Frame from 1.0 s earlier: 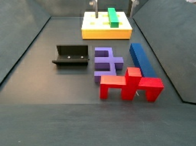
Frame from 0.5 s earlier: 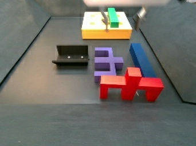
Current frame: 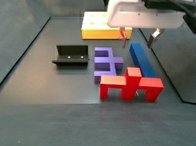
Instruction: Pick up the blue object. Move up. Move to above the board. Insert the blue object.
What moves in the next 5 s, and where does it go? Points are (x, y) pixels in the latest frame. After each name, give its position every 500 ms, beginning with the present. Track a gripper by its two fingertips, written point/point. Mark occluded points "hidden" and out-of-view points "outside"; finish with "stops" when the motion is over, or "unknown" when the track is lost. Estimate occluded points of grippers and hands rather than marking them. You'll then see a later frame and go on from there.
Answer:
long blue bar: (142, 63) (142, 63) (142, 63) (142, 63) (142, 63) (146, 64) (146, 63) (146, 62) (146, 61) (150, 49) hidden
gripper: (123, 46)/(147, 47) (125, 52)/(149, 52) (128, 58)/(151, 58) (134, 58)/(157, 57) (133, 61)/(155, 60) (137, 62)/(151, 62) (139, 61)/(149, 61) (138, 60)/(148, 60) (139, 60)/(148, 60) (142, 48)/(153, 48) (156, 7)/(170, 7)

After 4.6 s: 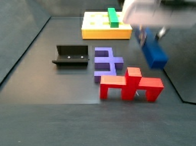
long blue bar: (151, 47) hidden hidden hidden hidden hidden (97, 0) (98, 2) (98, 5) (98, 9) (98, 14)
gripper: (142, 44)/(153, 44) outside outside outside outside outside outside outside (93, 2)/(101, 2) (94, 12)/(101, 12) (95, 15)/(102, 15)

